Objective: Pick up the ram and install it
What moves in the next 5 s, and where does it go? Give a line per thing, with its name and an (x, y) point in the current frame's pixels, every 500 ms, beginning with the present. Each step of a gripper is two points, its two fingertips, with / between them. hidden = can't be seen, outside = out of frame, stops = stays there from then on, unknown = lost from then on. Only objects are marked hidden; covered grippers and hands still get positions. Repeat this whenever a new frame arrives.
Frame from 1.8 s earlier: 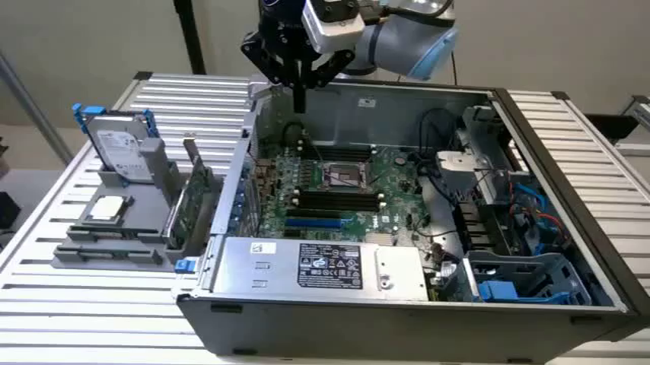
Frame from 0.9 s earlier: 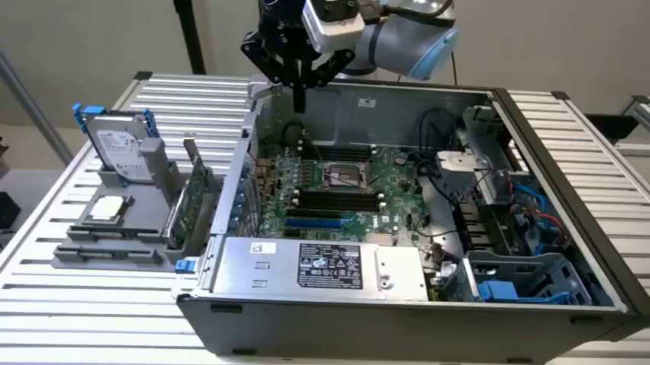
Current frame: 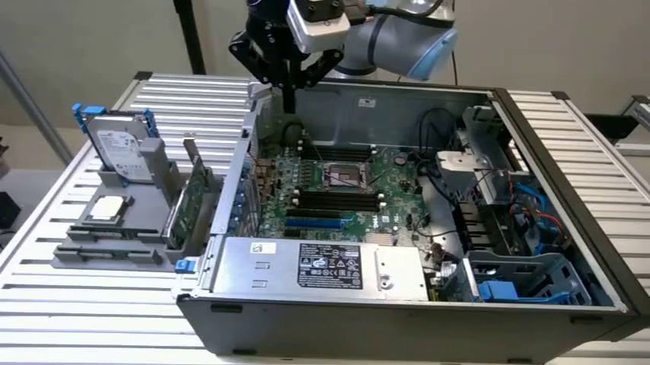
gripper: (295, 107)/(295, 107) (277, 108)/(277, 108) (259, 110)/(259, 110) (241, 111)/(241, 111) (223, 113)/(223, 113) (204, 115)/(204, 115) (185, 118)/(185, 118) (166, 120)/(166, 120) (147, 122)/(147, 122) (128, 126)/(128, 126) (111, 131)/(111, 131)

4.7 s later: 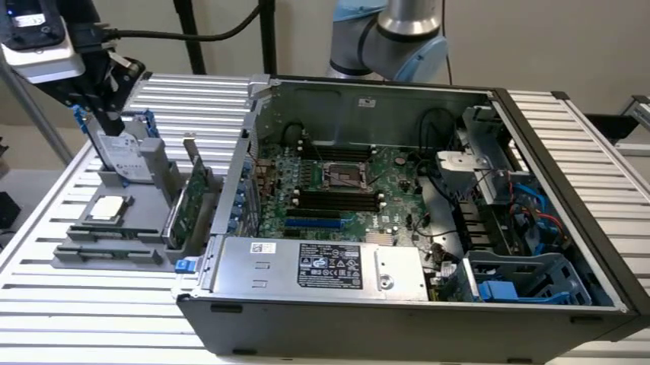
gripper: (121, 128)/(121, 128) (105, 134)/(105, 134) (90, 140)/(90, 140) (79, 149)/(79, 149) (72, 158)/(72, 158) (71, 159)/(71, 159) (71, 159)/(71, 159) (71, 159)/(71, 159) (71, 160)/(71, 160) stops

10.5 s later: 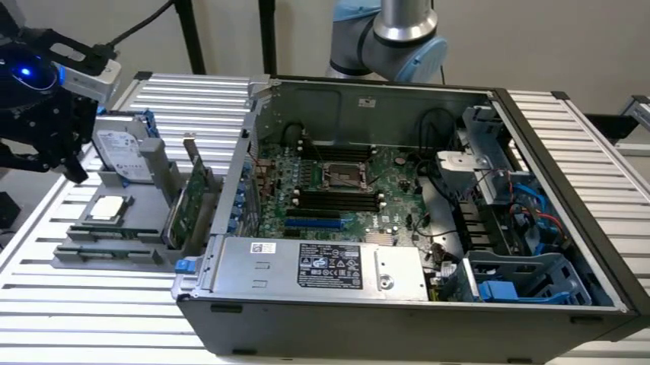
gripper: (77, 176)/(77, 176) (79, 179)/(79, 179) (81, 182)/(81, 182) (82, 185)/(82, 185) (81, 188)/(81, 188) (92, 161)/(55, 211) (93, 163)/(57, 213) (95, 168)/(60, 218) (96, 174)/(62, 225) (97, 181)/(64, 232) (98, 188)/(65, 240)

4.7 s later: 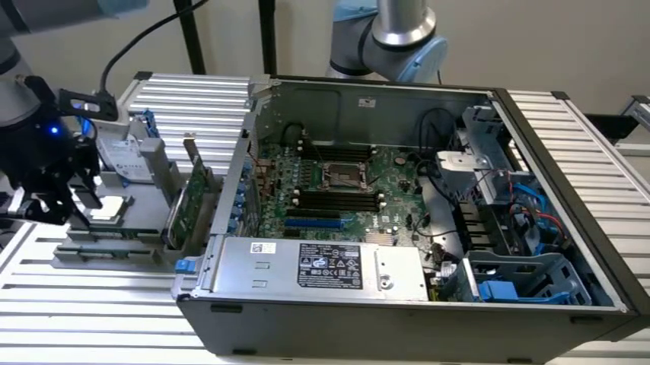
gripper: (98, 184)/(64, 235) (99, 191)/(66, 243) (101, 196)/(69, 248) (103, 200)/(72, 252) (105, 204)/(76, 256) (107, 208)/(79, 260) (109, 212)/(82, 264) (111, 216)/(85, 267) (113, 220)/(88, 271) stops

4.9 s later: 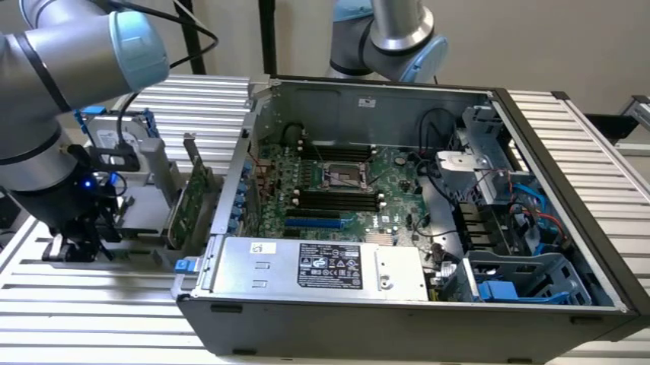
gripper: (114, 221)/(90, 273) (116, 223)/(93, 274) (117, 223)/(93, 274) (116, 223)/(93, 275) (116, 224)/(92, 275) (107, 252)/(107, 252) (107, 253)/(107, 253) (107, 254)/(107, 254) (106, 256)/(106, 256) stops

